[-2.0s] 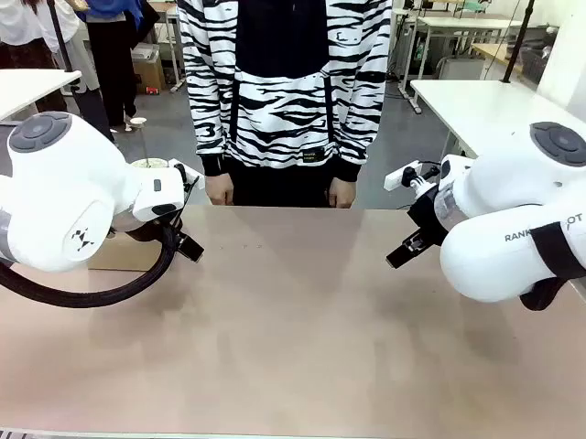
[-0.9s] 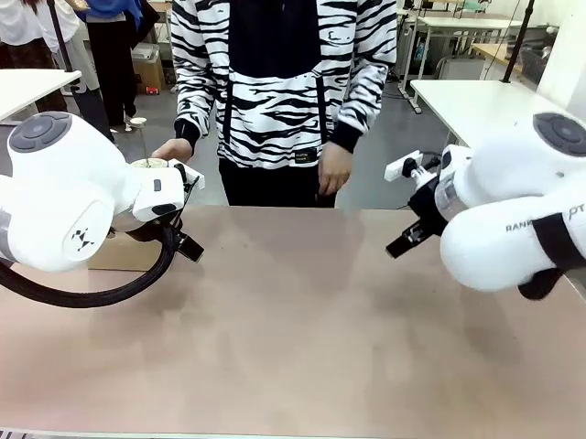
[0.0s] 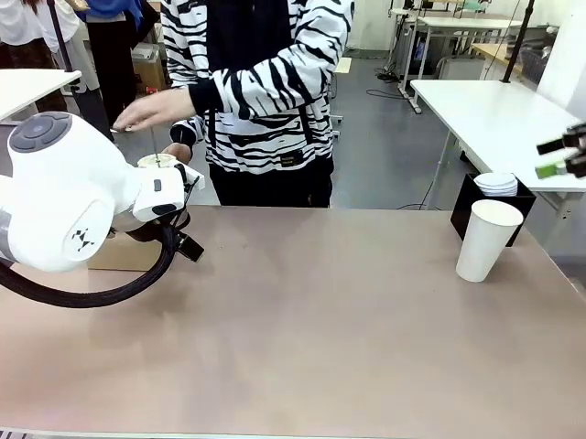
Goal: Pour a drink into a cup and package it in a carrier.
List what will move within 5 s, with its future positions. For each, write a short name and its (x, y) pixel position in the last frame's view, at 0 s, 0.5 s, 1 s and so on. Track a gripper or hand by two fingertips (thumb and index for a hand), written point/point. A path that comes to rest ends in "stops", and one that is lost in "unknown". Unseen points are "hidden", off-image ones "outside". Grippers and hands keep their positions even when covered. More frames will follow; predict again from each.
white paper cup: (486, 241) (486, 241) (486, 241) (486, 241) (486, 241) (486, 241) (484, 240) (478, 241) (476, 240) (477, 239) (450, 207)
glass French press: (165, 190) (165, 190) (165, 190) (165, 190) (165, 190) (165, 190) (165, 190) (165, 190) (166, 191) (174, 134) (190, 111)
right gripper: (537, 173)/(537, 149) (533, 177)/(534, 153) (541, 210)/(538, 188) (536, 240)/(533, 216) (515, 244)/(516, 220) (501, 252)/(503, 226) (489, 250)/(493, 226) (474, 251)/(480, 227) (463, 250)/(472, 231) (464, 248)/(473, 230) (433, 218)/(443, 201)
hand on the left: (163, 155)/(171, 168) (164, 155)/(173, 168) (164, 155)/(173, 168) (164, 155)/(173, 168) (165, 155)/(173, 168) (165, 155)/(173, 168) (165, 155)/(173, 168) (165, 155)/(173, 168) (165, 155)/(172, 168) (160, 95)/(159, 109) (170, 70)/(169, 88)
hand on the right: (134, 126)/(113, 128) (135, 132)/(115, 138) (136, 138)/(116, 145) (139, 144)/(118, 150) (141, 148)/(120, 152) (143, 151)/(122, 155) (144, 155)/(124, 158) (146, 160)/(126, 163) (147, 160)/(127, 164) (165, 99)/(146, 101) (184, 70)/(163, 70)

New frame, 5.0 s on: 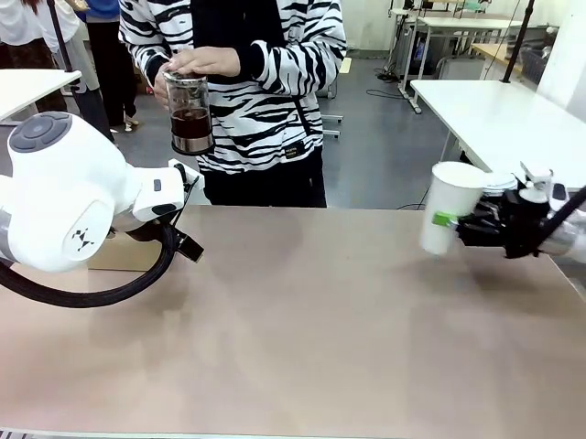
white paper cup: (450, 207) (374, 179) (344, 180) (342, 185) stops
glass French press: (190, 111) (200, 104) (231, 101) (261, 106) (286, 123) (298, 137) (301, 140) (302, 141) (304, 140) (309, 137) (309, 138)
right gripper: (433, 218)/(443, 201) (354, 186)/(365, 173) (325, 184)/(336, 173) (323, 189)/(334, 178) stops
hand on the left: (170, 70)/(169, 88) (182, 65)/(181, 82) (216, 63)/(215, 82) (244, 72)/(244, 88) (274, 91)/(272, 105) (296, 105)/(290, 119) (309, 108)/(301, 121) (320, 110)/(309, 121) (322, 107)/(312, 118) (327, 102)/(320, 115) (325, 104)/(318, 116)
hand on the right: (184, 70)/(163, 70) (199, 61)/(177, 57) (238, 59)/(217, 52) (269, 62)/(255, 59) (284, 69)/(295, 81) (302, 83)/(322, 103) (310, 89)/(333, 114) (316, 93)/(340, 123) (317, 93)/(342, 123) stops

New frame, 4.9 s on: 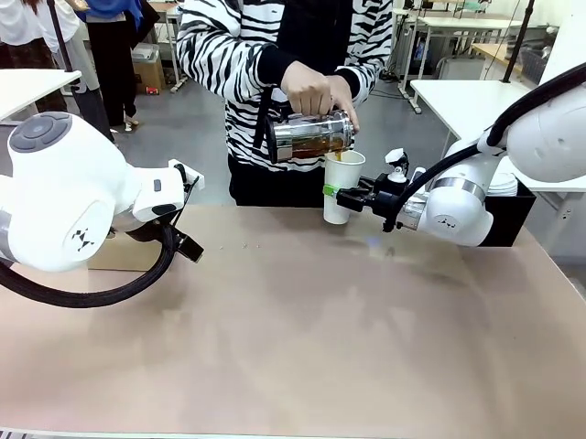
glass French press: (310, 136) (304, 144) (279, 147) (195, 161) (149, 183) stops
white plastic lid: (495, 180) (495, 180) (495, 180) (495, 180) (495, 180) (495, 180) (495, 180) (495, 180) (495, 180) (495, 180) (484, 171)
hand on the left: (331, 102)/(323, 113) (304, 112)/(298, 126) (263, 117)/(261, 133) (190, 123)/(186, 137) (152, 149)/(153, 164) (149, 154)/(152, 166) (180, 182)/(177, 192) (201, 200)/(194, 208) (216, 201)/(208, 209) (253, 202)/(246, 210) (281, 200)/(278, 207)
hand on the right: (324, 94)/(350, 123) (303, 88)/(325, 115) (263, 91)/(273, 108) (196, 119)/(175, 119) (146, 146)/(124, 146) (146, 153)/(124, 153) (256, 166)/(250, 173) (327, 174)/(332, 186) (373, 170)/(382, 180) (473, 153)/(491, 159) (486, 176)/(499, 182)

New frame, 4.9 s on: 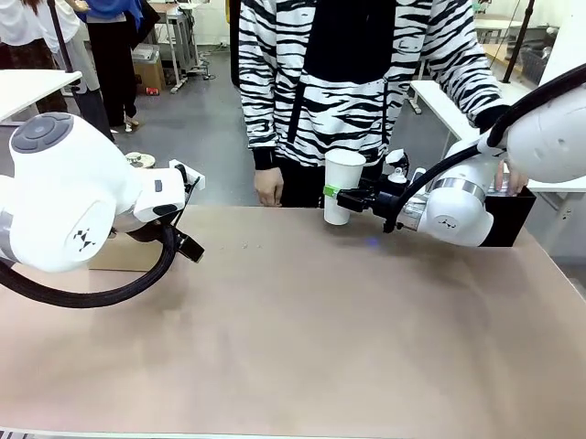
white plastic lid: (495, 180) (440, 134) (378, 112) (360, 136) (346, 156) stops
hand on the left: (278, 200)/(274, 207) (294, 199)/(294, 207) (307, 203)/(314, 217) (317, 207)/(324, 220) (326, 211)/(331, 222) (326, 212)/(331, 223) (326, 213)/(331, 225) (279, 207)/(277, 218) (237, 203)/(229, 212) (229, 204)/(221, 213) (202, 198)/(195, 204)
hand on the right: (498, 187)/(512, 192) (437, 131)/(448, 141) (371, 100)/(379, 115) (344, 131)/(356, 144) (323, 157)/(337, 167) (324, 159)/(335, 172) (324, 158)/(337, 170) (348, 171)/(358, 180) (360, 181)/(365, 189) (348, 179)/(353, 188) (353, 183)/(358, 192)

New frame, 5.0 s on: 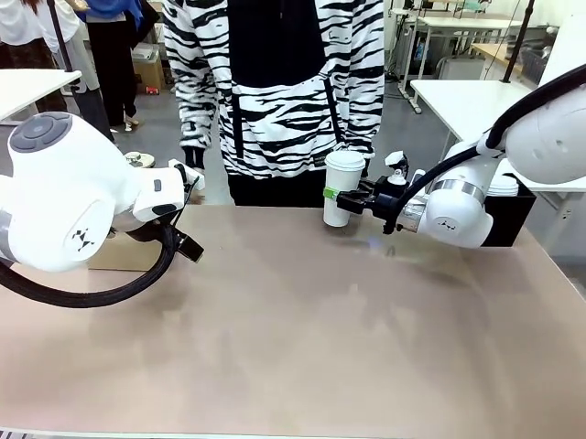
white paper cup: (342, 188) (342, 188) (355, 164) (369, 129) (387, 61) (392, 48) stops
glass French press: (147, 187) (147, 187) (176, 175) (220, 162) (318, 135) (391, 99) (426, 81) hidden hidden hidden (523, 86)
white plastic lid: (345, 160) (345, 160) (359, 132) (375, 90) (394, 8) (401, 0) stops
left gripper: (192, 251)/(150, 241) (192, 251)/(150, 241) (192, 251)/(150, 241) (192, 251)/(150, 241) (192, 251)/(150, 241) (192, 251)/(150, 241) (192, 251)/(150, 241) (197, 243)/(154, 233) (174, 163)/(127, 159) (131, 155)/(88, 152) (119, 165)/(78, 164)
right gripper: (323, 192)/(334, 181) (323, 192)/(334, 181) (335, 170)/(346, 159) (347, 137)/(359, 126) (358, 68)/(371, 61) (365, 53)/(378, 47) stops
hand on the left: (202, 198)/(195, 204) (143, 155)/(148, 166) (170, 140)/(174, 152) (211, 126)/(213, 139) (304, 111)/(302, 127) (376, 80)/(374, 90) (409, 63)/(408, 74) outside outside outside outside
hand on the right: (353, 183)/(358, 192) (357, 187)/(363, 196) (348, 189)/(353, 197) (342, 186)/(345, 193) (341, 163)/(343, 171) (335, 149)/(336, 155) outside outside outside outside outside

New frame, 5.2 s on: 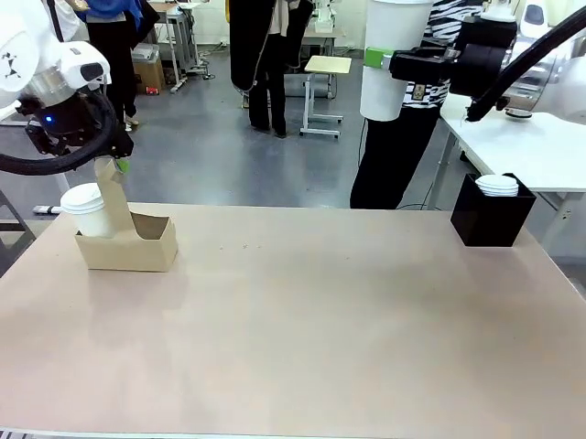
brown cardboard cup carrier: (126, 233) (126, 233) (126, 233) (126, 233) (130, 232) (151, 225) (171, 217) (229, 238) (263, 263) (279, 273) (281, 273)
white paper cup with lid: (95, 221) (95, 221) (95, 221) (95, 221) (99, 220) (119, 211) (138, 202) (199, 222) (235, 246) (252, 256) (254, 256)
left gripper: (125, 170)/(83, 168) (132, 170)/(90, 170) (130, 174)/(96, 174) (120, 181)/(105, 181) (121, 181)/(114, 181) (142, 170)/(135, 170) (163, 159)/(156, 159) (227, 177)/(220, 177) (269, 204)/(262, 204) (290, 214)/(279, 214) (297, 212)/(280, 212)
hand on the left: outside outside outside (428, 112)/(422, 120) (349, 124)/(345, 133) (315, 125)/(312, 134) (282, 127)/(279, 136) (278, 132)/(276, 141) (265, 147)/(263, 156) (258, 161)/(257, 170) (257, 175)/(256, 184)
hand on the right: outside outside outside outside (402, 118)/(401, 127) (384, 125)/(384, 133) (366, 132)/(366, 140) (359, 144)/(358, 153) (357, 153)/(355, 161) (358, 164)/(356, 172) (360, 176)/(358, 185)

